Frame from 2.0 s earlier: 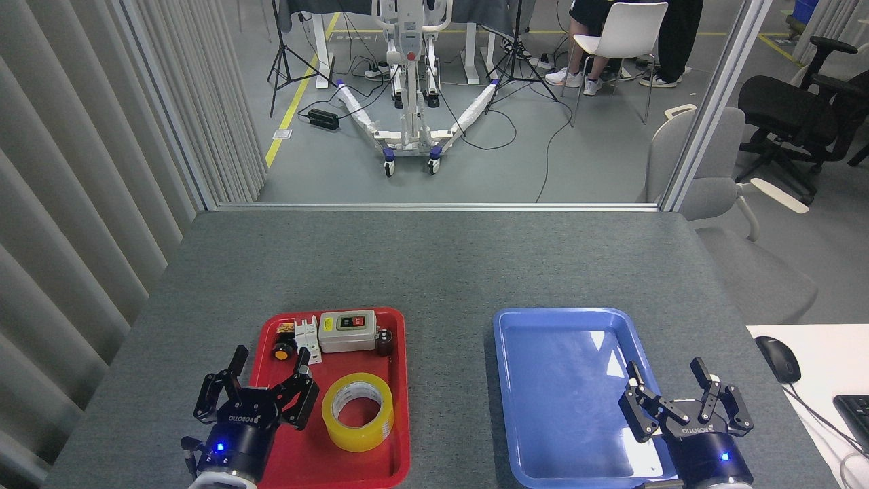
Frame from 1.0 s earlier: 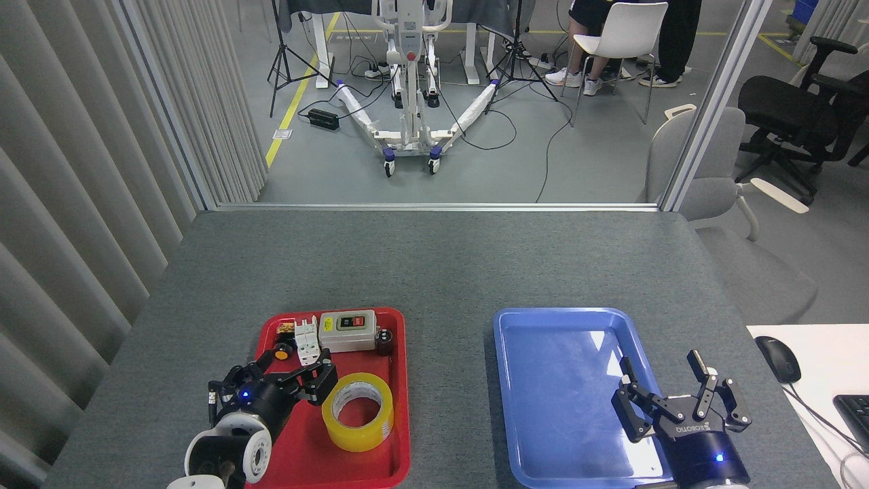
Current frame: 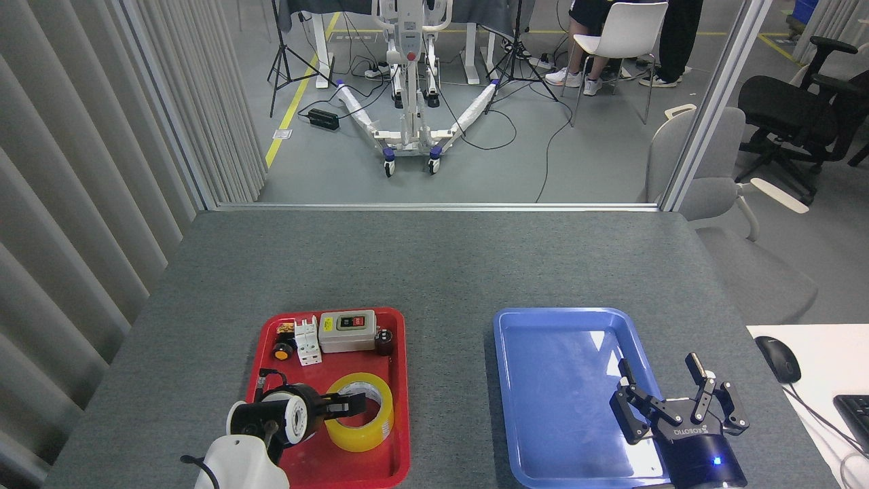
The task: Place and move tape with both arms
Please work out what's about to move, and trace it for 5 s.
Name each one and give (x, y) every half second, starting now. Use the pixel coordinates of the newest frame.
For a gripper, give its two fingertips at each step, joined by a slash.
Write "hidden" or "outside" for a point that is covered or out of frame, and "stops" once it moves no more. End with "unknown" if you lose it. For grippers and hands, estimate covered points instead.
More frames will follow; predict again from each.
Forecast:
yellow tape roll: (358, 412) (358, 412) (358, 412) (358, 412) (357, 411) (357, 403) (366, 388) (404, 394) (418, 402) (410, 406) (397, 425)
robot's left gripper: (301, 402)/(354, 396) (299, 407)/(351, 402) (298, 408)/(351, 405) (300, 415)/(353, 412) (305, 407)/(347, 404) (309, 402)/(327, 401) (325, 402)/(325, 402) (401, 383)/(401, 383) (423, 412)/(423, 412) (421, 410)/(421, 410) (413, 438)/(413, 438)
robot's right gripper: (686, 357)/(623, 363) (690, 359)/(626, 364) (688, 359)/(624, 365) (687, 361)/(624, 367) (686, 363)/(623, 368) (689, 368)/(624, 371) (702, 367)/(636, 369) (708, 365)/(642, 370) (646, 376)/(599, 407) (576, 388)/(557, 447) (487, 364)/(466, 422)

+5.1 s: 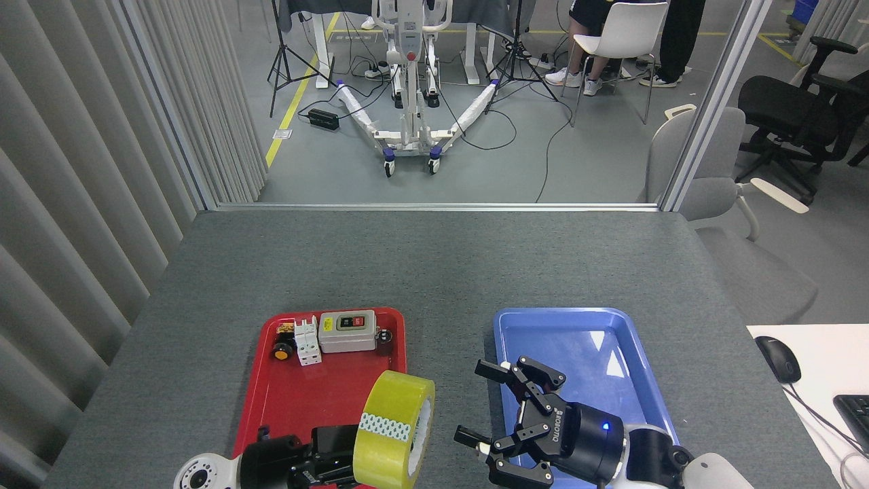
yellow tape roll: (394, 431) (396, 427) (396, 423) (393, 422) (394, 425) (392, 426) (391, 429) (389, 430) (399, 421) (464, 384) (557, 351)
robot's left gripper: (413, 439)/(413, 439) (413, 435)/(413, 435) (413, 432)/(413, 432) (411, 432)/(411, 432) (410, 433)/(410, 433) (407, 434)/(407, 434) (406, 437)/(406, 437) (390, 445)/(390, 428) (384, 439)/(384, 422) (287, 348)/(312, 332) (278, 329)/(336, 336)
robot's right gripper: (475, 369)/(458, 431) (434, 378)/(416, 442) (405, 372)/(386, 419) (393, 382)/(380, 416) (399, 378)/(387, 411) (394, 379)/(388, 397) (393, 383)/(388, 399) (391, 384)/(386, 400) (391, 383)/(386, 398) (466, 337)/(459, 349) (600, 316)/(589, 317)

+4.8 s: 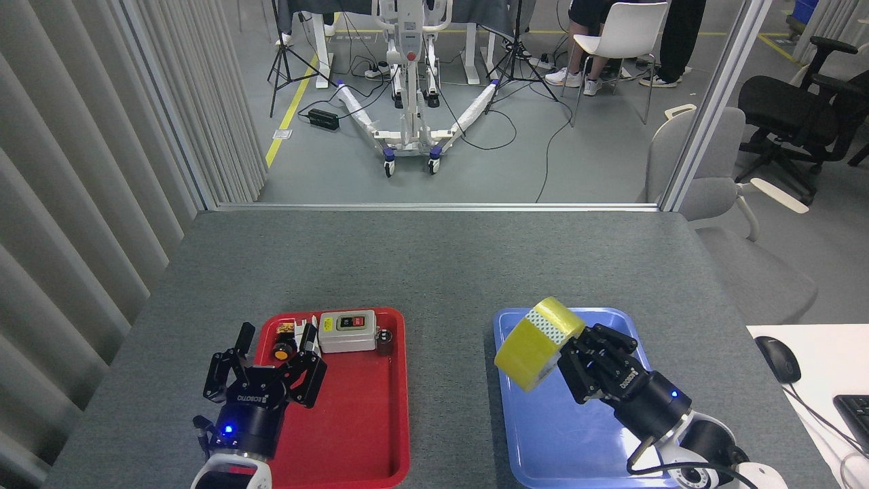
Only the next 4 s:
yellow tape roll: (539, 344) (584, 361) (588, 375) (578, 382) stops
robot's left gripper: (256, 320)/(313, 323) (274, 340)/(333, 350) (265, 353)/(323, 359) stops
robot's right gripper: (559, 315)/(550, 321) (617, 354)/(604, 353) (621, 380)/(605, 378) (612, 389)/(583, 385) (618, 366)/(577, 360) (666, 304)/(614, 306) (691, 334)/(630, 341) (715, 359)/(653, 361) (715, 370)/(653, 372)

